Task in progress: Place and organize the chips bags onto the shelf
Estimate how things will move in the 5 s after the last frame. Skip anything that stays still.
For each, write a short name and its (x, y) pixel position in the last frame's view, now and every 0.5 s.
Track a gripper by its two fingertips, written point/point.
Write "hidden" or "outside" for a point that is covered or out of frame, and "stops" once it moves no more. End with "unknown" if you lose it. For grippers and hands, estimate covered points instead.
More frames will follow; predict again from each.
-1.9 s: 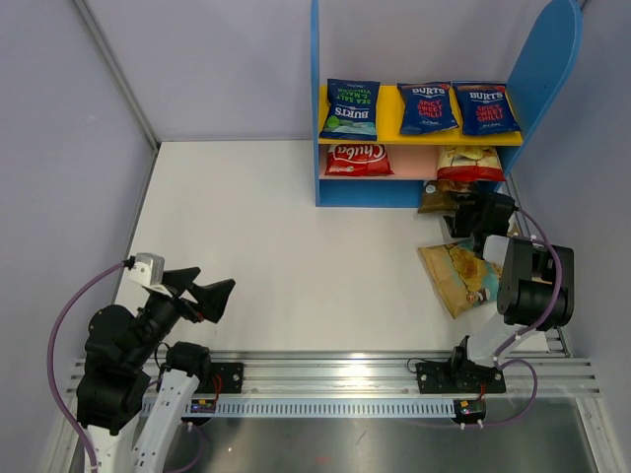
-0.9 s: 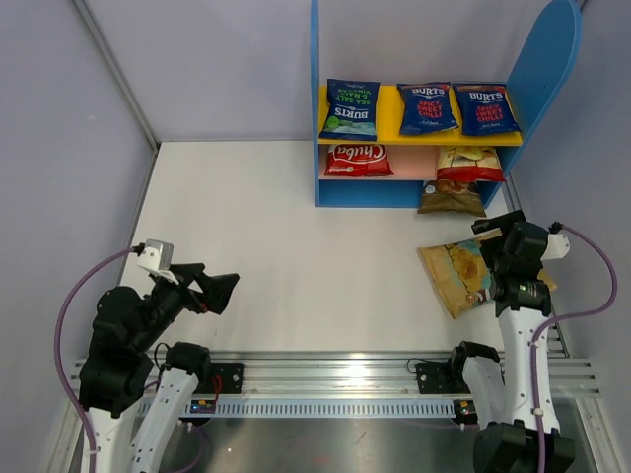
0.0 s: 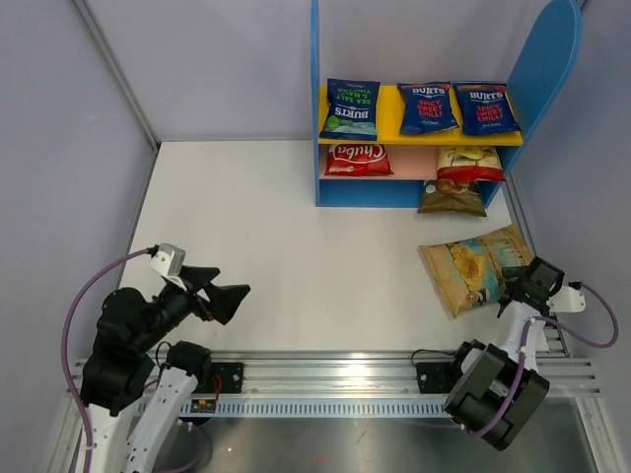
tan and teal kettle chips bag: (483, 269) (469, 260) (469, 268) (465, 274) (452, 275) (432, 258) (429, 227) (444, 200) (450, 196) (442, 202) (403, 234)
robot's left gripper: (220, 269)/(248, 285) (221, 272)/(249, 291) (221, 272)/(249, 291) (219, 271)/(247, 289) (212, 267)/(242, 279) (270, 266)/(286, 270) (325, 264)/(332, 279) (372, 251)/(381, 270) (407, 230)/(415, 250) (418, 237)/(420, 243) (375, 274)/(377, 280)
robot's right gripper: (511, 277)/(516, 311) (489, 256)/(494, 282) (488, 267)/(490, 272) (485, 275)/(485, 278) (469, 269)/(469, 271) (445, 245)/(445, 246) (447, 220)/(447, 221) (470, 196)/(469, 196) (471, 193)/(471, 193) (473, 196)/(467, 200) (459, 210)/(455, 232)

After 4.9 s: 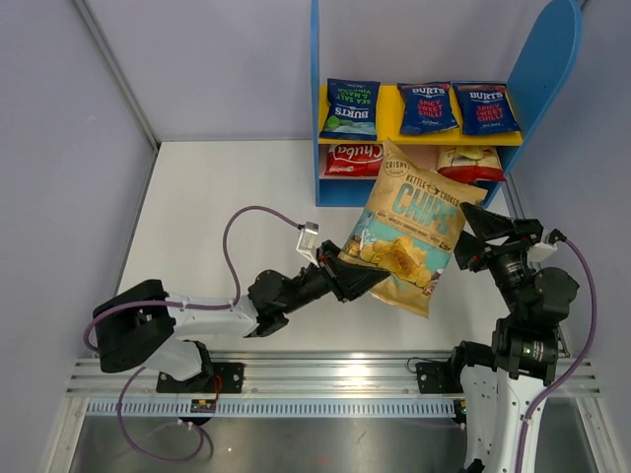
tan and teal kettle chips bag: (411, 229) (378, 250) (359, 261) (363, 245) (366, 224) (362, 204) (358, 193) (359, 185) (360, 178) stops
robot's left gripper: (386, 263)/(388, 269) (352, 293)/(355, 297) (345, 284)/(349, 283) (353, 271)/(357, 268) (360, 239)/(363, 235) (352, 223)/(355, 219) (353, 212)/(356, 207) (351, 202)/(354, 196) (354, 194)/(357, 189) (350, 191)/(355, 183) (341, 199)/(352, 184)
robot's right gripper: (464, 203)/(451, 224) (477, 228)/(493, 250) (474, 241)/(495, 262) (468, 241)/(489, 262) (465, 236)/(487, 256) (457, 233)/(477, 251) (448, 231)/(468, 247) (438, 234)/(456, 249) (428, 239)/(444, 252) (425, 242)/(439, 254) (424, 243)/(439, 254)

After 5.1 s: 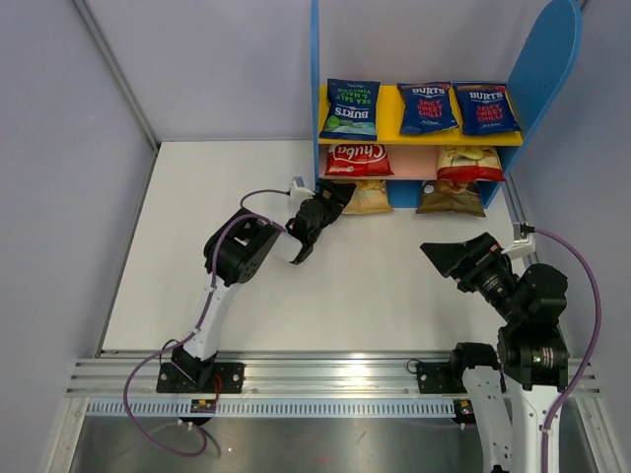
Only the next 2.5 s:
robot's left gripper: (340, 200)/(351, 184) (328, 214)/(342, 195) (310, 227)/(328, 209) (267, 228)/(295, 215) (196, 243)/(234, 236) (174, 253)/(216, 252)
robot's right gripper: (424, 244)/(438, 255) (423, 244)/(437, 255) (429, 244)/(449, 254) (439, 248)/(467, 260) (447, 244)/(480, 257) (464, 240)/(504, 249)

